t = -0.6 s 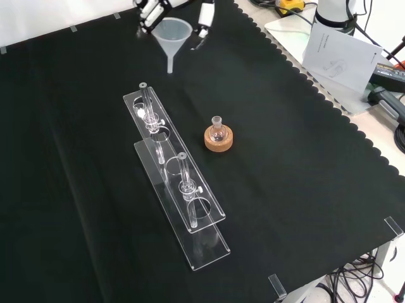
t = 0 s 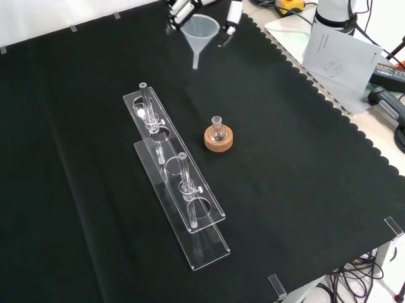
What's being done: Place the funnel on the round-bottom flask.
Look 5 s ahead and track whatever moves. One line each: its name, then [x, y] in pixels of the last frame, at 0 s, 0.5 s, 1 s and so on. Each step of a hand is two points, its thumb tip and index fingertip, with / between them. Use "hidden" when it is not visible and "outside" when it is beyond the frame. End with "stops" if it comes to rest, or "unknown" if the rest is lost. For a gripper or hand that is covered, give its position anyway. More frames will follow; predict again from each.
translucent plastic funnel: [199, 34] [212, 52] [222, 68] [220, 79] [218, 87] [218, 90] [218, 94] [218, 99] [218, 102] [219, 105] [220, 106]
white five-fingered robot hand: [220, 45]/[169, 31] [232, 63]/[183, 52] [241, 79]/[195, 71] [238, 89]/[193, 82] [237, 97]/[192, 90] [237, 99]/[192, 93] [237, 104]/[192, 98] [236, 108]/[192, 103] [236, 111]/[192, 107] [237, 113]/[193, 110] [239, 114]/[195, 111]

